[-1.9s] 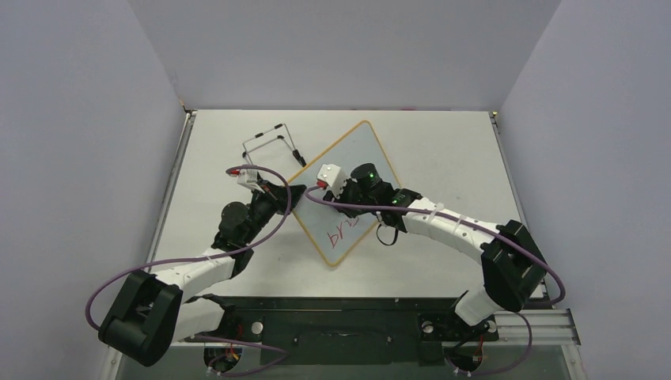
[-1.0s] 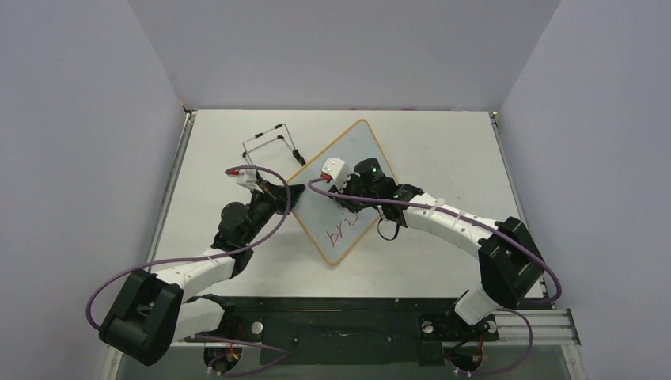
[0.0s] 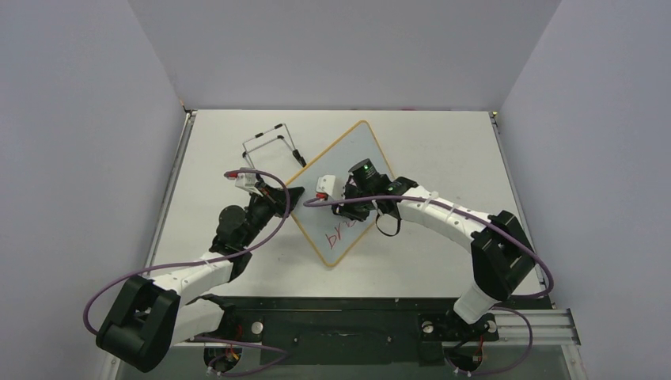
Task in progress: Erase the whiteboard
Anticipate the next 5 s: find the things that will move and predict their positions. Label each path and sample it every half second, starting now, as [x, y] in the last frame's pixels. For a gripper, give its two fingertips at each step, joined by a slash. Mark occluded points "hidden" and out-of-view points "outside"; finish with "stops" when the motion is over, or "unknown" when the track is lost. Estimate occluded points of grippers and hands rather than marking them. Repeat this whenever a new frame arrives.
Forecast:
small blue eraser: [345, 210] [340, 213] [345, 207] [345, 214] [341, 210] [344, 203] [339, 199] [343, 206] [340, 197] [343, 215] [348, 196]
robot's right gripper: [345, 214]/[346, 208] [339, 216]/[341, 210] [345, 216]/[345, 210] [351, 220]/[351, 213] [341, 214]/[343, 208] [344, 200]/[347, 194] [339, 202]/[342, 196] [341, 217]/[342, 211] [344, 196]/[347, 191] [339, 220]/[340, 213] [352, 205]/[354, 199]

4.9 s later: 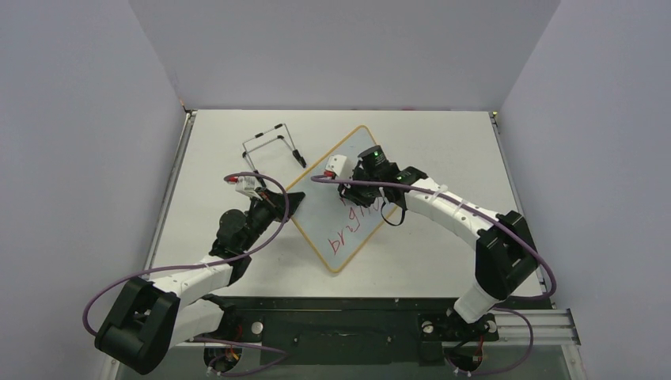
small blue eraser: [349, 194] [343, 212] [345, 209] [344, 204] [346, 197] [349, 198] [349, 206] [354, 200] [354, 191] stops
robot's right gripper: [351, 198]/[353, 192] [345, 217]/[346, 210] [352, 206]/[354, 199] [352, 196]/[355, 190] [347, 206]/[349, 199] [352, 204]/[354, 198] [348, 214]/[350, 208] [356, 205]/[358, 199] [347, 197]/[350, 192] stops

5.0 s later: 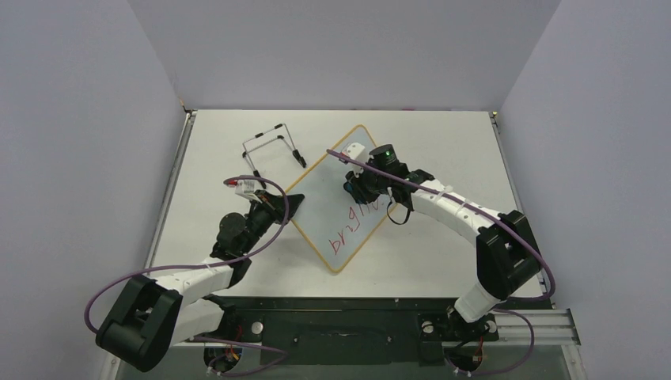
small blue eraser: [353, 189] [358, 184] [362, 179] [362, 187] [359, 191] [362, 191] [359, 193] [357, 195] [367, 189] [357, 192] [368, 175]
robot's right gripper: [353, 194]/[357, 189] [357, 194]/[361, 189] [361, 186]/[365, 182] [358, 200]/[361, 196] [370, 187]/[375, 183] [356, 202]/[359, 197] [372, 188]/[377, 185] [356, 201]/[360, 197] [373, 192]/[377, 189] [353, 198]/[357, 194] [367, 183]/[372, 180]

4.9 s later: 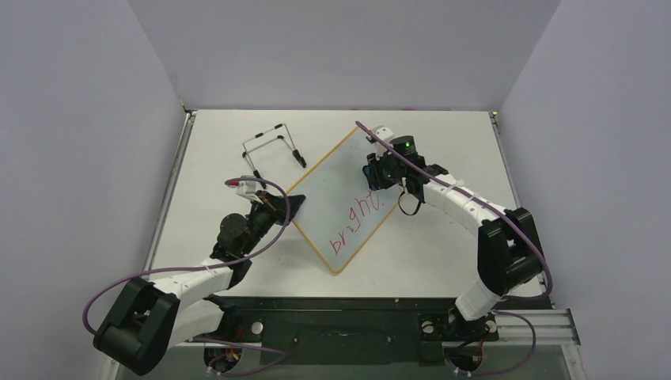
small blue eraser: [370, 173] [350, 191] [368, 176] [335, 194] [356, 183] [328, 197] [363, 169] [328, 187] [360, 164] [338, 185] [339, 193]
robot's right gripper: [369, 179]/[374, 176] [350, 197]/[354, 193] [373, 178]/[378, 176] [330, 206]/[333, 201] [358, 187]/[363, 183] [327, 203]/[330, 198] [363, 173]/[368, 169] [328, 191]/[332, 187] [362, 168]/[368, 165] [326, 198]/[329, 193] [362, 179]/[366, 175]

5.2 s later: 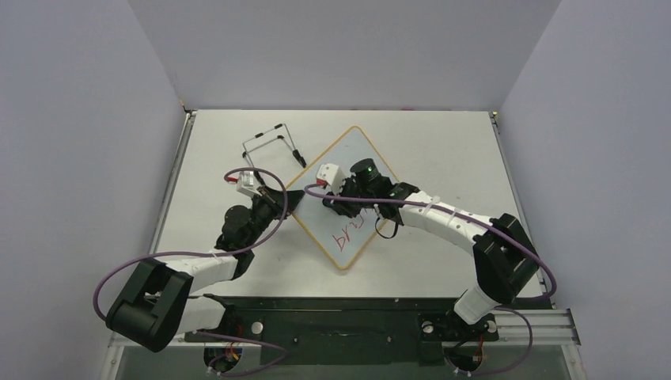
yellow-framed whiteboard: [349, 198] [338, 189] stops
small blue eraser: [332, 203] [338, 233] [343, 222] [346, 215] [343, 215] [332, 235] [335, 223] [337, 225] stops
robot's left gripper: [301, 190]/[302, 189] [290, 183]/[291, 183] stops
robot's right gripper: [335, 205]/[338, 200] [340, 238]/[340, 231] [336, 228]/[338, 222] [339, 235]/[340, 229] [336, 222]/[338, 216] [332, 244]/[332, 237] [335, 230]/[336, 224] [338, 247]/[337, 241] [337, 250]/[337, 244] [344, 237]/[344, 231] [335, 241]/[335, 235]

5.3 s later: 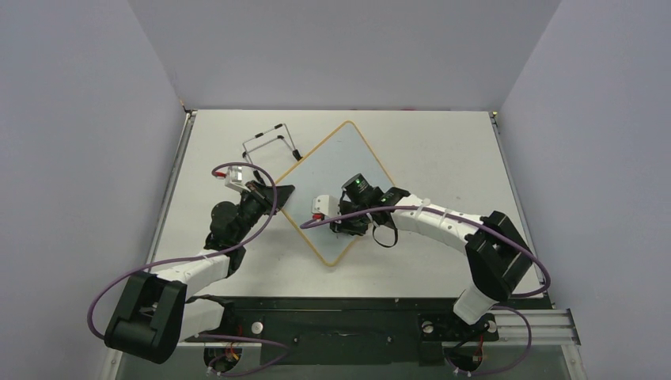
small blue eraser: [343, 225] [346, 233] [344, 236] [340, 230] [344, 226] [346, 235] [345, 230] [343, 247] [352, 219] [345, 237] [345, 226]
robot's right gripper: [345, 231]/[345, 224] [345, 256]/[343, 249] [351, 247]/[349, 240] [352, 216]/[353, 209] [342, 236]/[342, 229] [353, 234]/[353, 228] [345, 226]/[345, 219] [349, 247]/[347, 241] [350, 220]/[351, 214] [347, 239]/[347, 233] [351, 219]/[352, 213]

